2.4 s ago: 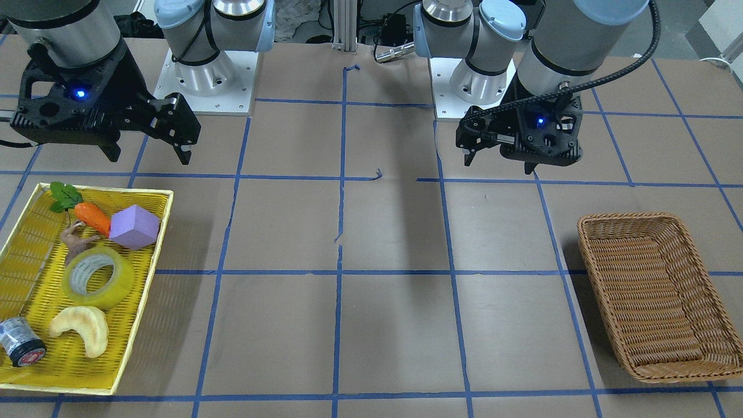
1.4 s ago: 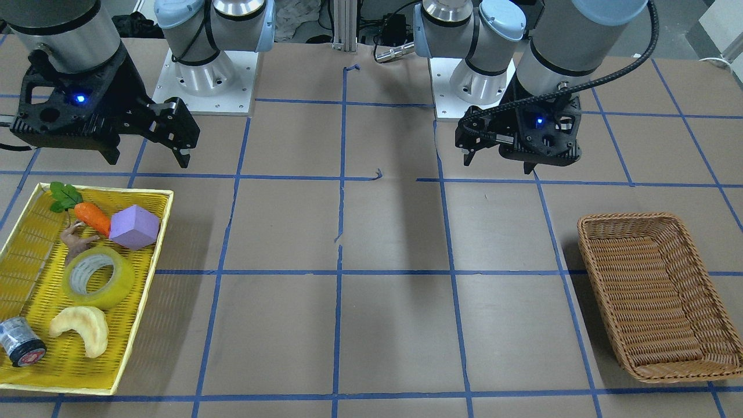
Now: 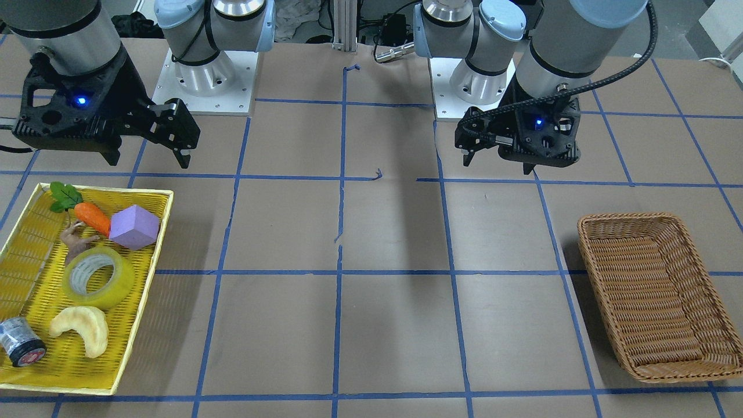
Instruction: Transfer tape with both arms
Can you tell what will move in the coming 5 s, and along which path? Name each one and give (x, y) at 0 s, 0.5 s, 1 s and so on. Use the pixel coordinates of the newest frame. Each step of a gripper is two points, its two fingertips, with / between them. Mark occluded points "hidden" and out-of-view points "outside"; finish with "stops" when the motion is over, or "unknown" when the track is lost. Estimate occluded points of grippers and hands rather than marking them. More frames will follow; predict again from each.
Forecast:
robot's right gripper: (185, 163)/(120, 161) (185, 163)/(120, 161) (185, 163)/(120, 161) (183, 165)/(118, 163) (180, 167)/(115, 164) (179, 168)/(114, 166) (156, 178)/(91, 175) (82, 206)/(18, 213) (62, 247)/(6, 260) (91, 270)/(46, 282) (88, 279)/(52, 288)

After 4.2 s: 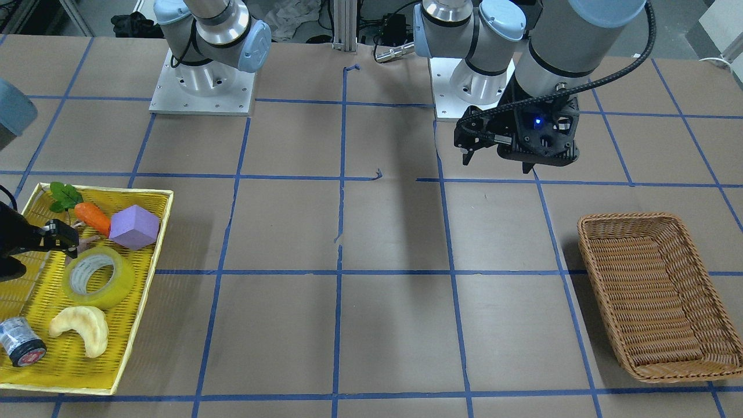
yellow tape roll: (99, 278) (99, 278) (100, 278) (119, 278) (139, 279) (174, 275) (249, 258) (325, 241) (341, 229) (339, 222) (339, 222)
robot's right gripper: (75, 256)/(22, 269) (91, 273)/(50, 284) (86, 281)/(56, 288) (71, 284)/(60, 287) (67, 283)/(54, 285) (163, 283)/(150, 284) (280, 280)/(269, 280) (324, 238)/(315, 238) (323, 223)/(314, 223) (323, 222)/(314, 222) (334, 229)/(301, 231)

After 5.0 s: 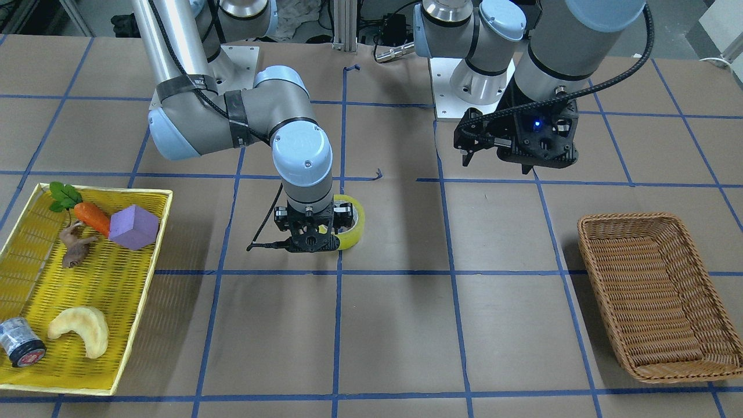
yellow tape roll: (339, 222) (339, 222) (339, 222) (339, 222) (339, 222) (339, 222) (339, 222) (339, 222) (339, 224) (339, 225) (421, 226)
robot's left gripper: (521, 169)/(467, 162) (521, 169)/(467, 162) (514, 171)/(461, 165) (482, 168)/(431, 166) (419, 180)/(371, 179) (392, 206)/(348, 204) (382, 217)/(341, 214) (380, 217)/(341, 214) (375, 225)/(341, 223) (364, 227)/(355, 227) (426, 233)/(416, 232)
robot's right gripper: (334, 229)/(300, 231) (326, 233)/(279, 234) (288, 230)/(235, 229) (233, 199)/(173, 198) (211, 176)/(145, 180) stops

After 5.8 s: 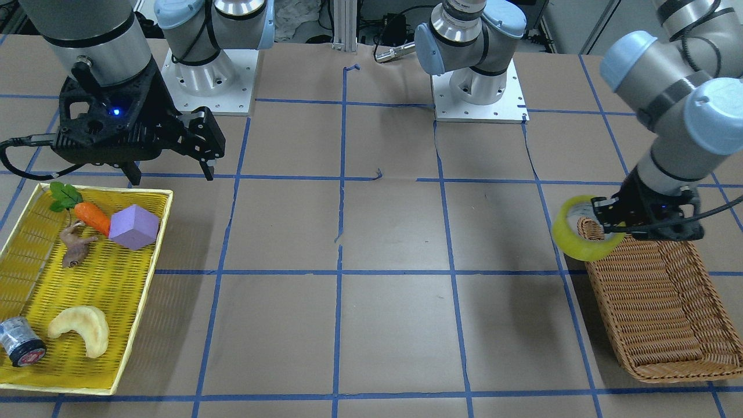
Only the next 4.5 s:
yellow tape roll: (587, 229) (607, 244) (626, 260) (641, 273) (641, 281) stops
robot's left gripper: (612, 231)/(601, 231) (676, 225)/(664, 224) (675, 253)/(664, 252) (669, 281)/(658, 280) (695, 281)/(652, 278) (657, 263)/(610, 264) (565, 212)/(516, 214) (515, 171)/(464, 169) (506, 163)/(454, 159) (507, 160)/(455, 156)

